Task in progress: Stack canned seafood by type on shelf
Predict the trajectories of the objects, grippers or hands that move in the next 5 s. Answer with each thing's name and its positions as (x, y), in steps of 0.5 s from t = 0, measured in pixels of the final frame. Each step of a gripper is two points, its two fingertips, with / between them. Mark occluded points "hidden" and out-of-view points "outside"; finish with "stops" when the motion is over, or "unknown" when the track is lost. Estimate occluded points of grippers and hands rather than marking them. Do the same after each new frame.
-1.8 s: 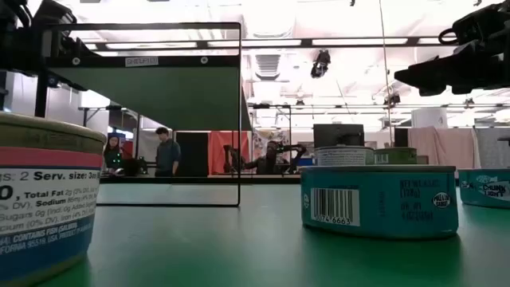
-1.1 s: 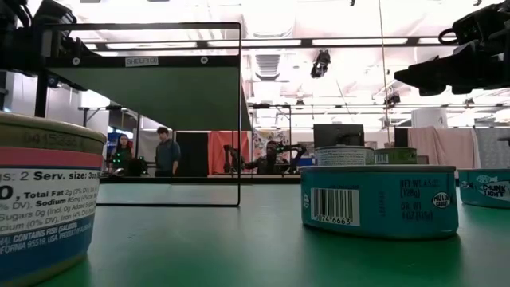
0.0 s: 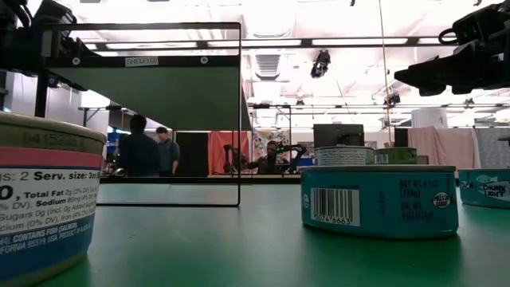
robot's left gripper: (131, 67)/(131, 67) (131, 67)/(131, 67) (132, 65)/(132, 65) (131, 38)/(131, 38) (135, 27)/(135, 27) (147, 30)/(147, 30) outside outside (41, 17)/(41, 17) outside outside
robot's right gripper: (409, 84)/(396, 88) (409, 84)/(396, 88) (409, 84)/(396, 88) (404, 63)/(393, 74) (389, 56)/(385, 67) (392, 55)/(385, 69) (393, 53)/(386, 68) (393, 53)/(386, 68) (391, 54)/(385, 68) (385, 63)/(384, 76) (381, 30)/(378, 41)

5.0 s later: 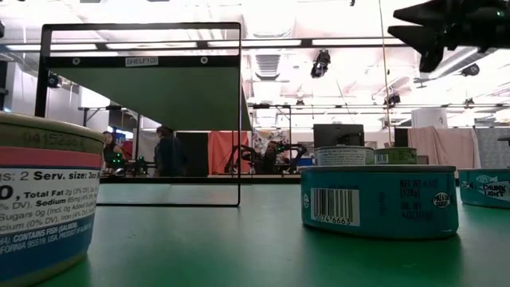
robot's right gripper: (383, 30)/(380, 41) (369, 27)/(369, 27) (372, 25)/(372, 25) (372, 25)/(372, 25) (372, 25)/(372, 25) (372, 25)/(372, 26) (373, 30)/(373, 31) stops

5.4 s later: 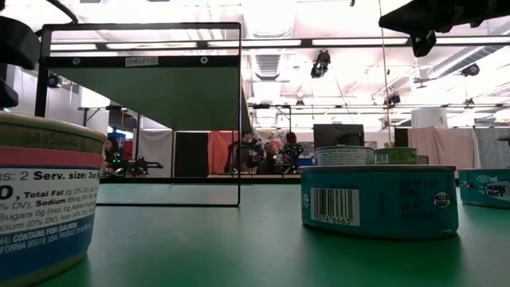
robot's right gripper: (374, 32)/(373, 32) (374, 32)/(373, 32) (374, 32)/(373, 32) (374, 32)/(373, 32) (373, 32)/(373, 32) (371, 37)/(371, 37) (369, 42)/(369, 43) stops

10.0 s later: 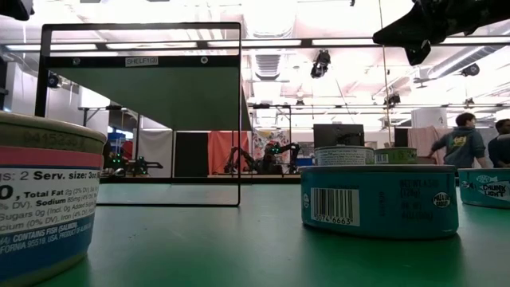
red-labelled seafood can: hidden hidden hidden hidden (13, 58) (57, 19) (99, 14) (129, 11) (158, 23) (175, 33) (187, 45)
robot's left gripper: outside outside outside outside outside (71, 9)/outside (100, 6)/outside (130, 7)/outside (161, 19)/(166, 11) (173, 30)/(178, 21) (189, 43)/(192, 33)

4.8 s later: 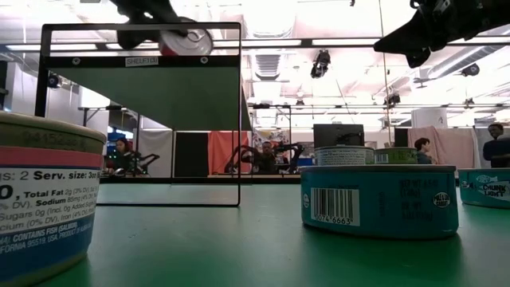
red-labelled seafood can: (186, 41) (190, 53) (192, 53) (186, 55) (170, 61) (167, 61) hidden hidden hidden hidden hidden
robot's left gripper: (185, 41)/(189, 32) (187, 56)/(190, 46) (190, 53)/(193, 44) (186, 50)/(189, 40) (169, 68)/(172, 57) (164, 70)/(167, 58) (165, 82)/(170, 69) (164, 83)/(170, 69) (163, 86)/(171, 65) (159, 92)/(168, 69) (156, 95)/(165, 74)
robot's right gripper: (372, 54)/(371, 54) (371, 54)/(371, 54) (371, 54)/(371, 54) (371, 54)/(371, 54) (369, 47)/(369, 47) stops

